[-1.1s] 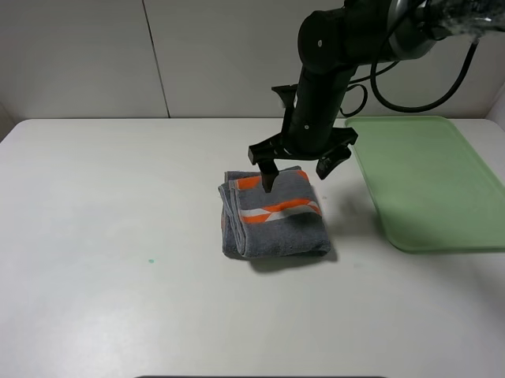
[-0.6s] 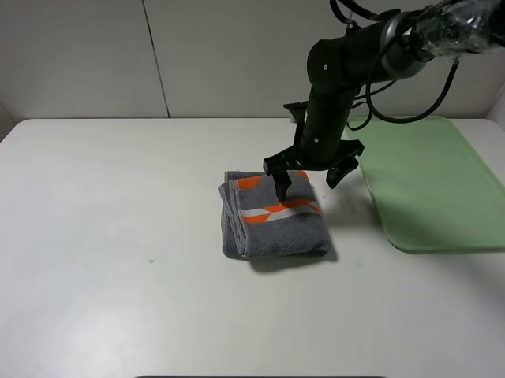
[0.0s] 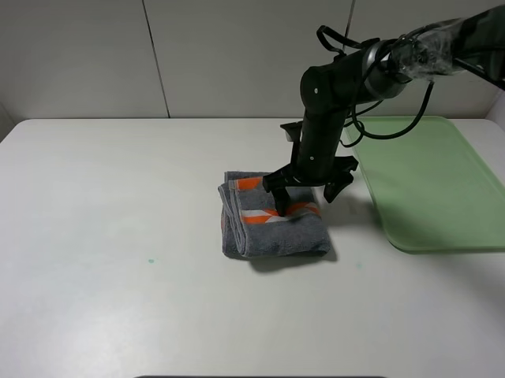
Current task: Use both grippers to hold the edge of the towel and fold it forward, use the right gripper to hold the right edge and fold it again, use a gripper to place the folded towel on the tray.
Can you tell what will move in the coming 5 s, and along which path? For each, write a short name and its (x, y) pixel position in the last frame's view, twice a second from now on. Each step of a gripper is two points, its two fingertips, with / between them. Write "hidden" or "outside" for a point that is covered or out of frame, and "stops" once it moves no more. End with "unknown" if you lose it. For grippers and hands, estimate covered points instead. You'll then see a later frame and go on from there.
folded gray towel with orange and white stripes: (274, 213) (274, 213) (276, 213) (287, 208) (313, 201) (343, 196) (372, 185) (397, 162) (417, 155) stops
black robot gripper: (282, 216)/(328, 202) (281, 216)/(320, 206) (286, 214)/(309, 205) (300, 204)/(312, 196) (325, 196)/(336, 187) (355, 190)/(366, 181) (384, 179)/(396, 170) (410, 156)/(425, 148) (430, 148)/(445, 140) (429, 144)/(448, 138) (425, 140)/(462, 136)

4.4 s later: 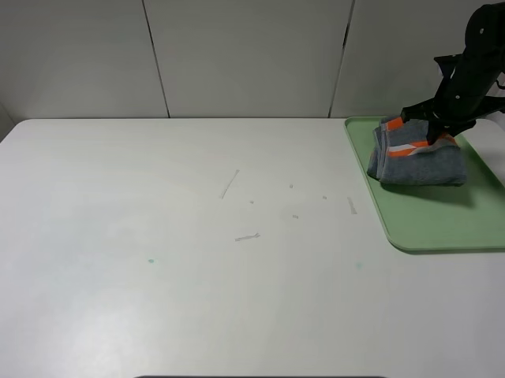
black robot gripper: (430, 145)/(445, 138) (426, 141)/(459, 136) (421, 137)/(473, 135) (422, 134)/(485, 136) (442, 136)/(501, 141) (477, 171)/(503, 179) outside outside outside outside outside

